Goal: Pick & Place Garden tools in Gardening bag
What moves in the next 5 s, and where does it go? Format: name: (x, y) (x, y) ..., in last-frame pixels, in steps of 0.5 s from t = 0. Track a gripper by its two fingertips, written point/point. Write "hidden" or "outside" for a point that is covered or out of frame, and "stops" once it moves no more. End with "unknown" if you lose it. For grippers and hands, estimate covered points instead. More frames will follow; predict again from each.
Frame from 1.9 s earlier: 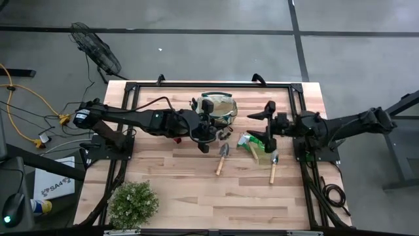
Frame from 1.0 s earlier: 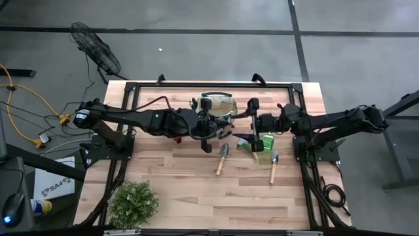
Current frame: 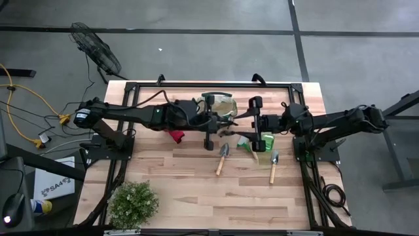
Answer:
black pruning shears with strap: (225, 131) (230, 133) (228, 131) (227, 131) (227, 132) (228, 132) (229, 127) (229, 117) (234, 113) (250, 96) (243, 96)
robot's left gripper: (232, 121)/(232, 121) (232, 121)/(232, 121) (232, 120)/(232, 120) (231, 120)/(231, 120) (231, 120)/(231, 120) (230, 120)/(230, 122) (227, 111)/(228, 121) (213, 106)/(214, 115) (203, 107)/(205, 116) stops
robot's right gripper: (235, 131)/(234, 118) (228, 128)/(227, 115) (228, 128)/(228, 117) (231, 124)/(231, 120) (231, 122)/(231, 122) (230, 120)/(230, 119) (229, 112)/(229, 112) (229, 100)/(229, 100) (237, 91)/(237, 91) (249, 77)/(249, 77) (246, 72)/(246, 72)

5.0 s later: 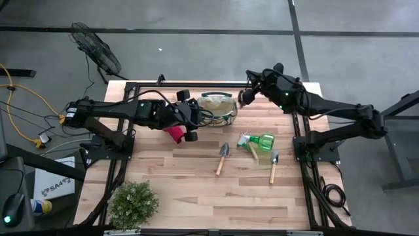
black pruning shears with strap: (243, 96) (240, 94) (238, 97) (237, 100) (236, 101) (237, 100) (239, 99) (238, 104) (238, 107) stops
robot's right gripper: (246, 72)/(246, 72) (242, 71)/(242, 71) (241, 72)/(241, 72) (239, 76)/(239, 76) (235, 79)/(235, 79) (237, 76)/(237, 76) (242, 76)/(242, 76) (248, 77)/(248, 77) (249, 81)/(250, 81) (245, 85)/(245, 85) (236, 84)/(236, 84)

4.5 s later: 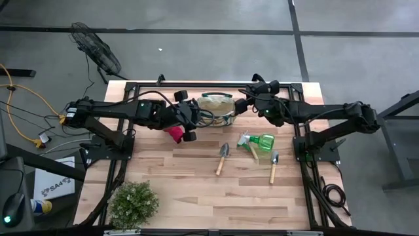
robot's left gripper: (200, 108)/(201, 117) (200, 108)/(201, 117) (199, 109)/(201, 117) (198, 109)/(200, 118) (198, 110)/(200, 118) (198, 115)/(200, 123) (188, 112)/(190, 121) (182, 113)/(185, 121) stops
robot's right gripper: (245, 85)/(245, 85) (236, 84)/(236, 84) (231, 81)/(231, 81) (226, 88)/(226, 88) (226, 92)/(226, 91) (230, 95)/(230, 95) (235, 92)/(235, 92) (237, 96)/(237, 96) stops

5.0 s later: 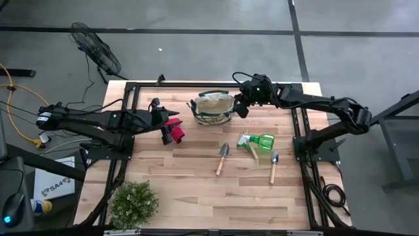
robot's right gripper: (234, 97)/(234, 97) (230, 95)/(230, 95) (231, 93)/(231, 93) (230, 96)/(235, 87) (234, 94)/(241, 85) (244, 94)/(251, 84) (255, 105)/(264, 100) (271, 134)/(281, 130) (271, 153)/(283, 149) (271, 173)/(284, 170) (267, 179)/(280, 177)

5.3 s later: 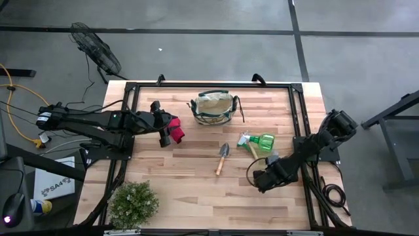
narrow trowel with wooden handle: (274, 167) (274, 167) (274, 167) (271, 167) (270, 168) (265, 165) (252, 154) (242, 144) (232, 137) (222, 131) (218, 133)
robot's left gripper: (178, 118)/(180, 125) (178, 118)/(180, 125) (178, 118)/(180, 126) (178, 118)/(180, 126) (178, 118)/(180, 126) (182, 121)/(183, 130) (183, 122)/(184, 130) (192, 127)/(192, 135) (201, 129)/(199, 136) (213, 131)/(212, 136) (218, 132)/(217, 135)
robot's right gripper: (266, 180)/(279, 178) (267, 179)/(276, 178) (269, 179)/(274, 178) (271, 179)/(274, 179) (273, 182)/(276, 181) (272, 184)/(274, 183) (258, 171)/(260, 169) (244, 163)/(245, 162) (233, 157)/(235, 156) (225, 147)/(226, 147) (220, 149)/(221, 148)

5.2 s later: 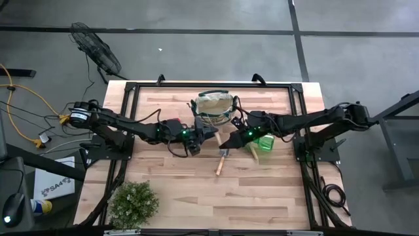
narrow trowel with wooden handle: (216, 133) (216, 133) (217, 134) (216, 136) (205, 143) (194, 143) stops
robot's left gripper: (218, 130)/(217, 134) (217, 131)/(217, 133) (217, 131)/(217, 133) (217, 136)/(216, 138) (213, 150)/(211, 153) (200, 149)/(198, 151) (199, 150)/(196, 152) (200, 150)/(197, 152) (202, 149)/(199, 151) (201, 151)/(199, 153) (200, 152)/(197, 154)
robot's right gripper: (219, 148)/(220, 148) (220, 149)/(220, 148) (223, 154)/(223, 152) (228, 156)/(228, 153) (233, 144)/(232, 138) (223, 138)/(223, 131) (213, 138)/(211, 130) (207, 152)/(204, 141) (206, 157)/(202, 143) (201, 161)/(196, 148) (204, 160)/(199, 151)

